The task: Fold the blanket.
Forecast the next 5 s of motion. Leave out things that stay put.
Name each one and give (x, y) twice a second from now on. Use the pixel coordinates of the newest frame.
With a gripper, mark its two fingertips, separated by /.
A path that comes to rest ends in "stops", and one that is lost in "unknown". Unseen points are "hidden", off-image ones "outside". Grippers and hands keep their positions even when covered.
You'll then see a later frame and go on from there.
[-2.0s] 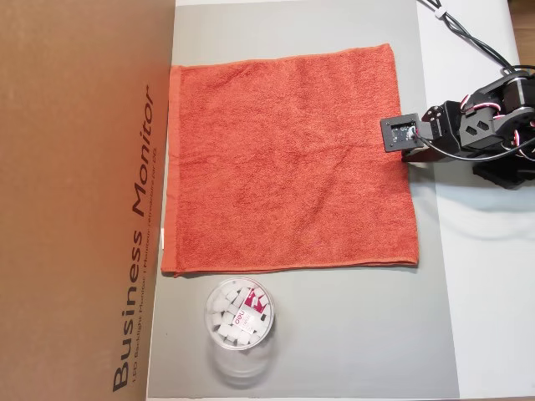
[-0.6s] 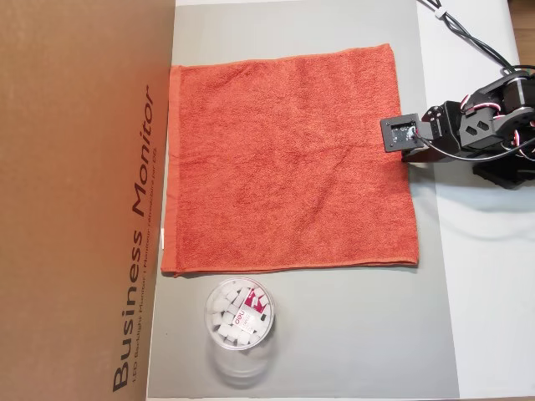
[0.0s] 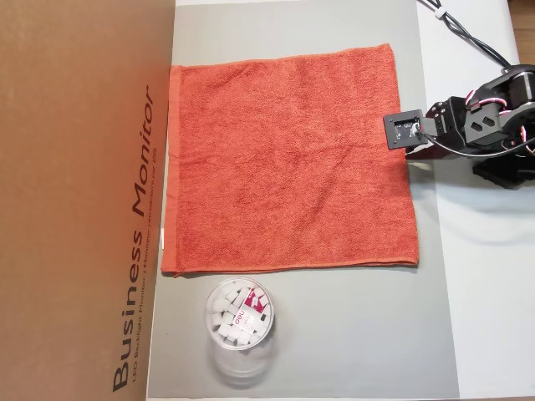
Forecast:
gripper: (406, 155)/(406, 155) (408, 142)/(408, 142) (400, 93)/(400, 93) (413, 42)/(413, 42) (427, 19)/(434, 16) (412, 10)/(435, 4) (393, 20)/(415, 14) (385, 43)/(406, 36) (379, 61)/(397, 52) (375, 64)/(394, 56) (365, 71)/(383, 61)

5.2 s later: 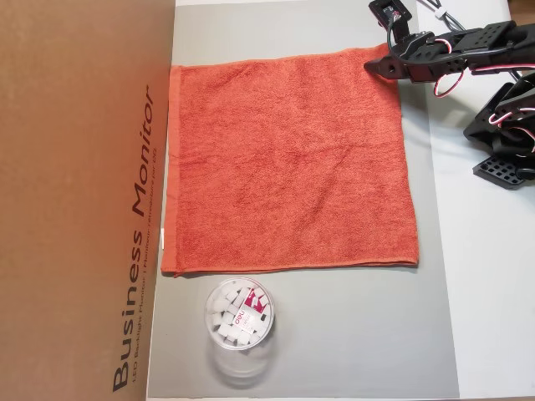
orange towel: (288, 162) (288, 163) (288, 162) (289, 159) (291, 156) (281, 159) (267, 173) (262, 186) (258, 193) stops
gripper: (364, 72)/(382, 62) (367, 75)/(369, 74) (369, 71)/(369, 71) (373, 39)/(373, 39) (357, 20)/(357, 20) (310, 13)/(310, 13) (250, 62)/(250, 62) (210, 161)/(210, 161) (189, 215)/(189, 215) (201, 244)/(201, 244) (209, 255)/(204, 247)

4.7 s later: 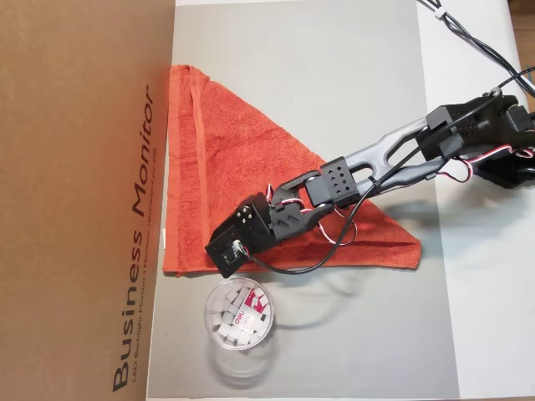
gripper: (207, 252)/(207, 252) (210, 258)/(202, 244) (214, 263)/(206, 249) (225, 253)/(217, 237) (266, 234)/(257, 217) (331, 221)/(320, 205) (385, 209)/(371, 197) (419, 211)/(404, 205) (432, 221)/(416, 218) (430, 237)/(406, 236) (422, 242)/(398, 241)

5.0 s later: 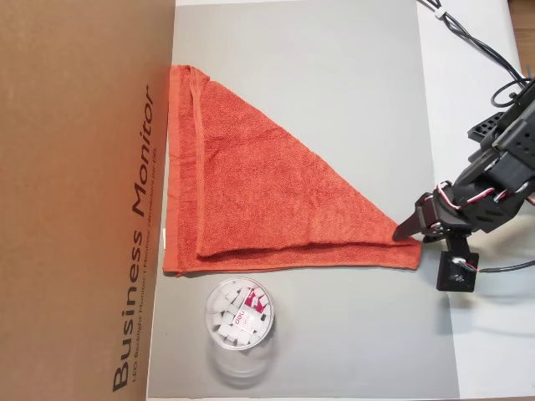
orange towel: (259, 194) (259, 194) (259, 194) (260, 193) (265, 189) (272, 191) (280, 194) (281, 194) (274, 191) (264, 183) (254, 176)
gripper: (422, 242)/(398, 241) (415, 248)/(392, 249) (413, 251)/(390, 252) (410, 248)/(408, 248) (412, 237)/(412, 237) (438, 240)/(438, 240) (440, 252)/(440, 252) (428, 241)/(428, 241) (393, 219)/(393, 219) (334, 170)/(334, 170) (267, 128)/(267, 128)

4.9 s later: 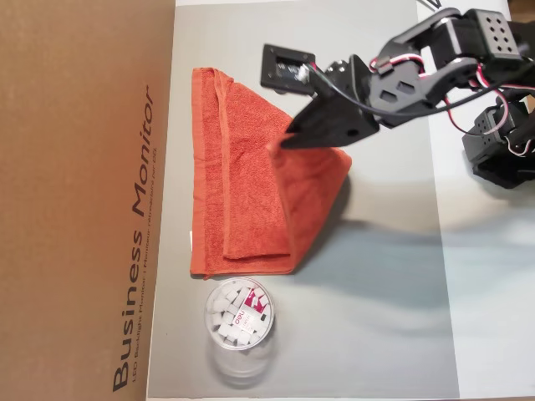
orange towel: (254, 176) (252, 173) (249, 170) (247, 168) (247, 168) (247, 168) (247, 168) (248, 168) (247, 165) (242, 149) (237, 133)
gripper: (280, 140)/(280, 140) (234, 79)/(234, 79) (201, 17)/(201, 17) (213, 7)/(213, 7) (232, 72)/(240, 68) (250, 109)/(261, 100) (247, 110)/(258, 101) (246, 125)/(254, 117) (246, 125)/(247, 125) (251, 109)/(252, 109) (234, 62)/(235, 62)

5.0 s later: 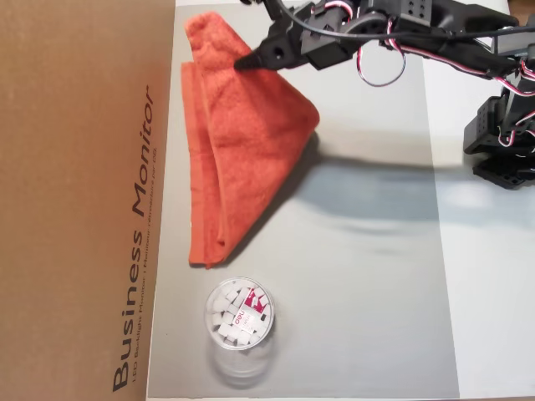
orange towel: (237, 133) (232, 122) (227, 111) (222, 99) (224, 100) (226, 101) (226, 101) (226, 101) (226, 101) (227, 101) (232, 101)
gripper: (234, 62)/(235, 62) (218, 38)/(219, 38) (206, 19)/(206, 19) (214, 24)/(215, 24) (226, 28)/(227, 27) (225, 28)/(240, 18) outside (195, 51)/(195, 51) (204, 83)/(204, 83) (204, 82)/(204, 82) (215, 83)/(215, 83)

